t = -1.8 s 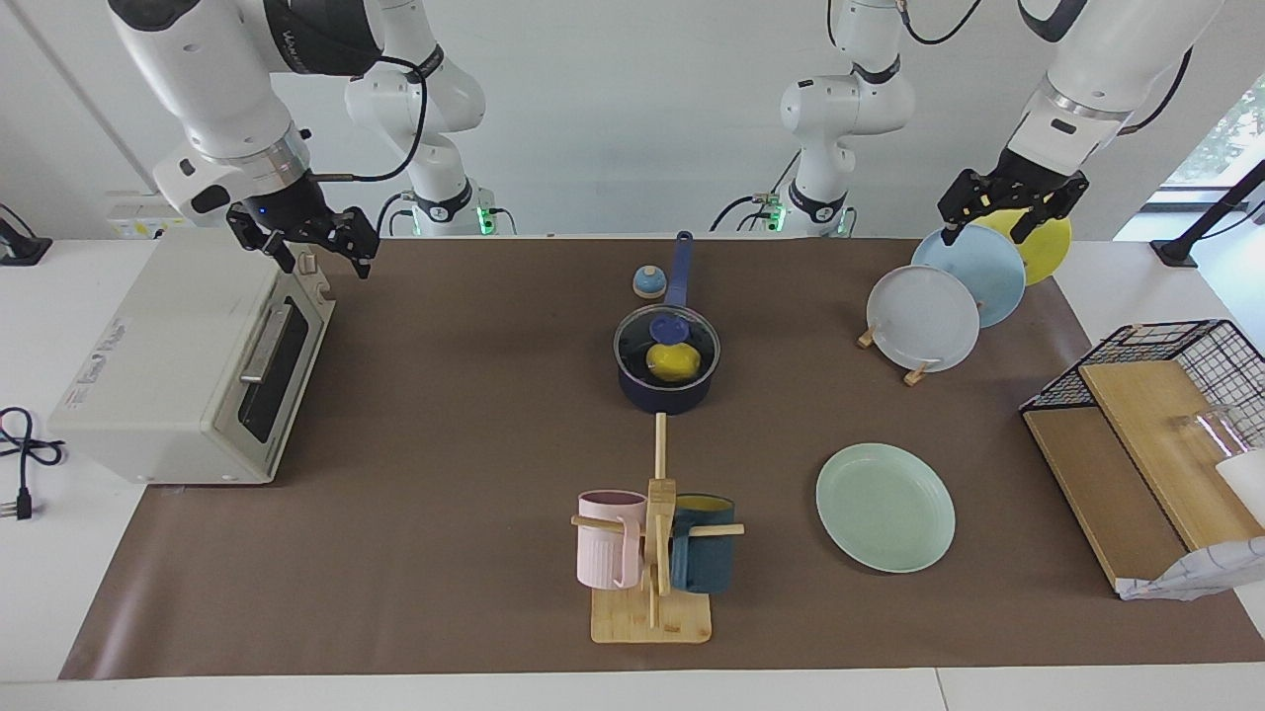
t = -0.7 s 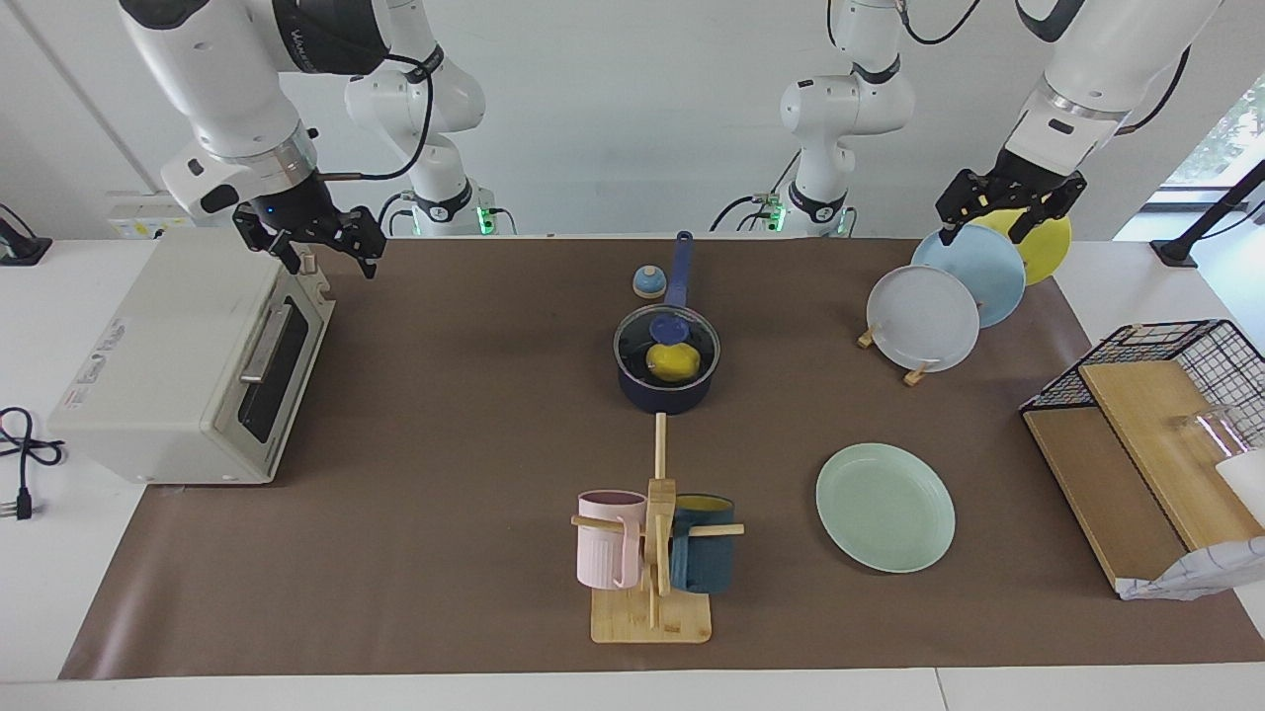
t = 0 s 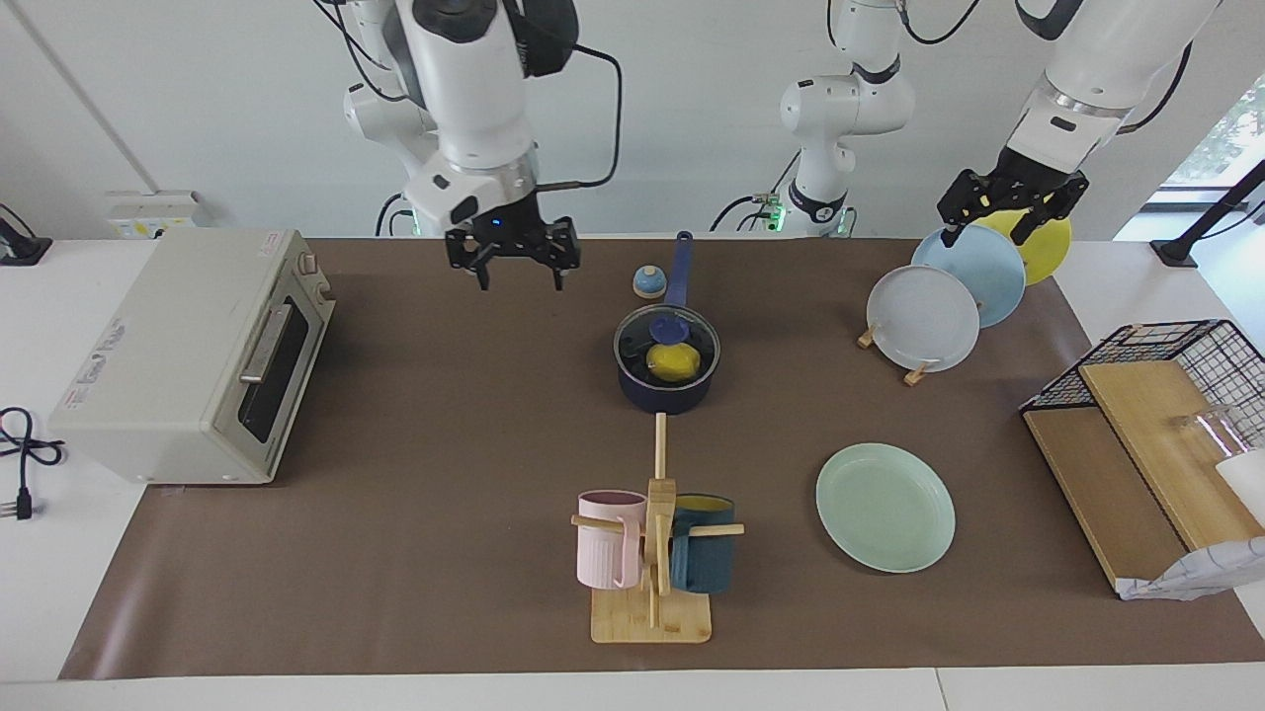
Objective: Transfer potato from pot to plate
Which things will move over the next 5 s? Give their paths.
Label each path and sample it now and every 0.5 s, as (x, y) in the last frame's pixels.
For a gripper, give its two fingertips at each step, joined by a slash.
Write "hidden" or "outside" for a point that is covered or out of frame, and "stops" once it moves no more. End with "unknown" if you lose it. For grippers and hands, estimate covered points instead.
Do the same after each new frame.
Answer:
glass lid with blue knob: (666, 346) (666, 346) (666, 346) (666, 346) (666, 346) (667, 346) (668, 346) (641, 354) (577, 374) (453, 403) (398, 416)
robot's left gripper: (952, 242)/(1017, 239) (960, 251)/(1024, 245) (956, 258)/(1019, 251) (955, 258)/(1017, 251) (940, 265)/(1003, 259) (933, 272)/(995, 266) (931, 272)/(993, 266) (931, 272)/(993, 266) (896, 272)/(958, 266) (740, 298)/(795, 288) (663, 363)/(712, 347)
robot's right gripper: (487, 285)/(555, 286) (626, 297)/(690, 298) (657, 331)/(715, 333) (652, 339)/(706, 341) (645, 336)/(695, 339) (647, 336)/(692, 339) (651, 337)/(688, 339) (642, 340)/(681, 340) (556, 360)/(599, 358) (411, 396)/(457, 391) (373, 411)/(414, 404)

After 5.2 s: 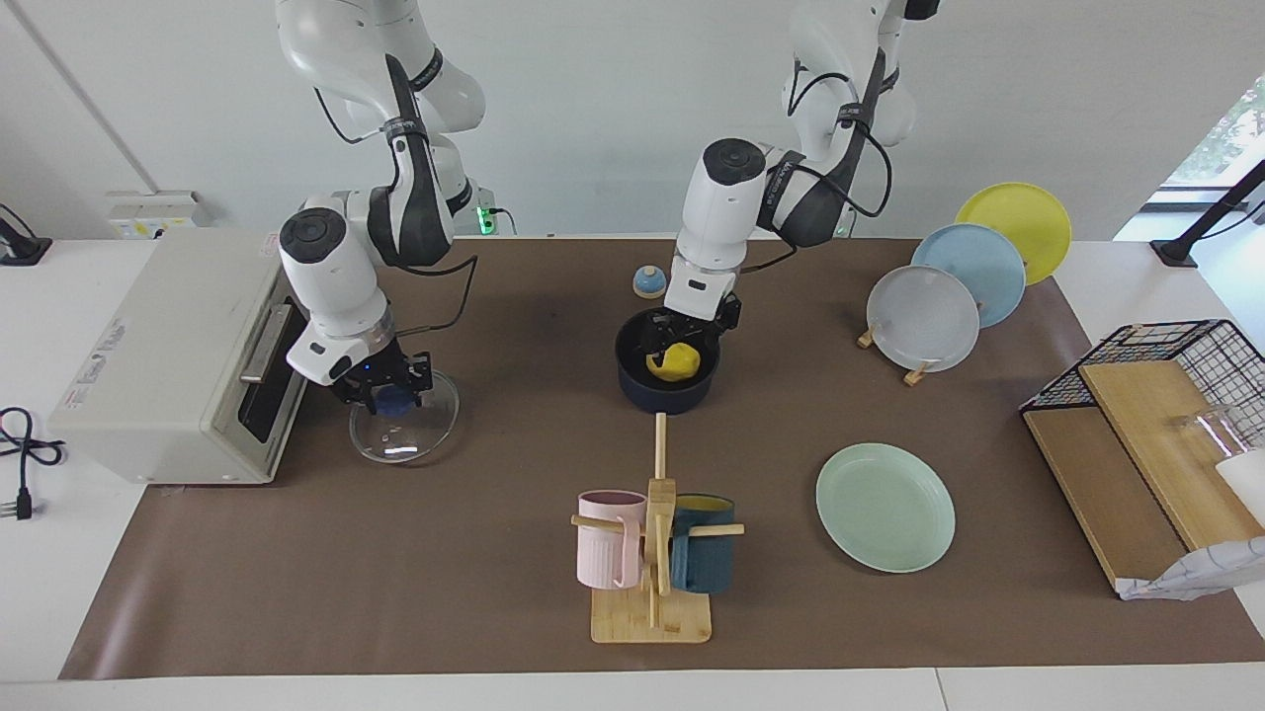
yellow potato: (672, 361) (672, 361) (672, 361) (668, 358) (663, 363) (664, 365) (702, 342) (855, 357) (899, 441) (901, 491) (891, 510)
robot's left gripper: (659, 365)/(707, 349) (652, 364)/(696, 344) (645, 363)/(688, 344) (639, 365)/(681, 346) (643, 365)/(671, 352) (646, 367)/(671, 355) (688, 339)/(718, 327) (836, 350)/(869, 340) (892, 439)/(925, 432) (886, 494)/(919, 489) (877, 499)/(914, 495)
robot's right gripper: (377, 410)/(417, 403) (375, 411)/(414, 405) (357, 409)/(415, 400) (299, 334)/(370, 327) (278, 267)/(352, 264) (275, 266)/(348, 265) (261, 264)/(333, 264) stops

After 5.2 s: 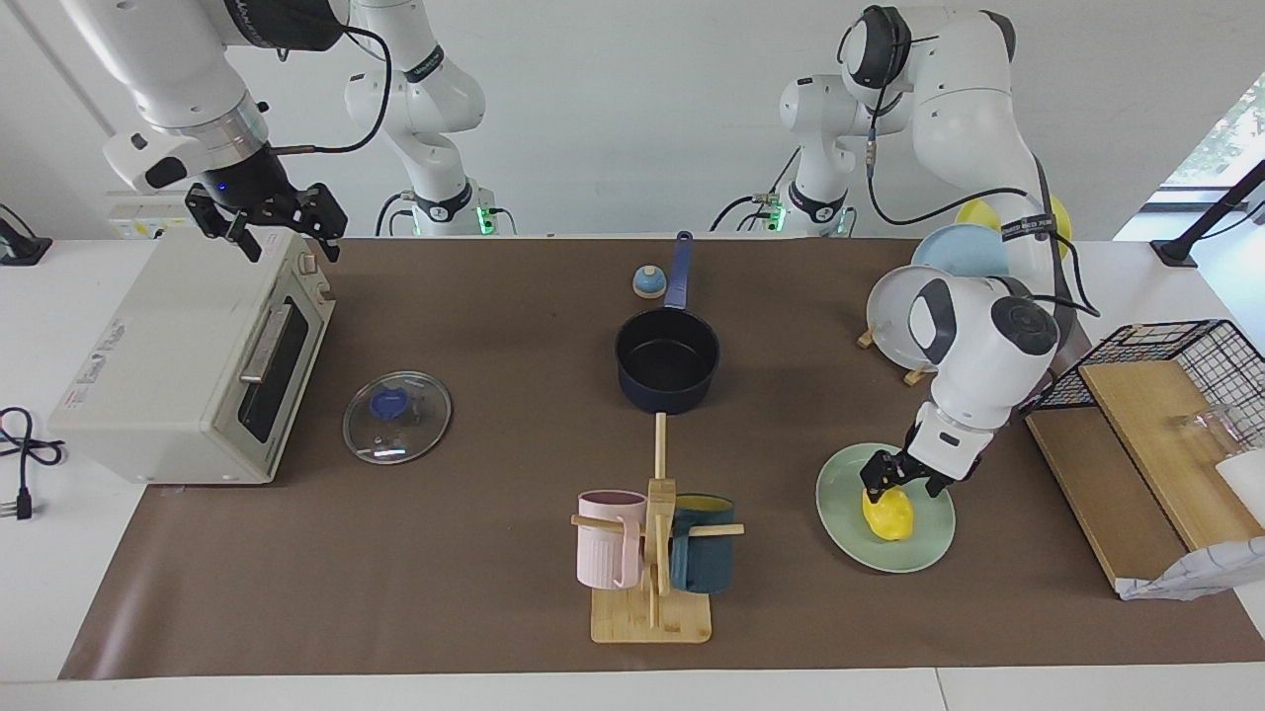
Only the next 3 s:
robot's left gripper: (876, 498)/(930, 492) (936, 392)/(997, 384) (943, 264)/(1007, 257) (927, 262)/(991, 260) (945, 250)/(1010, 247) stops

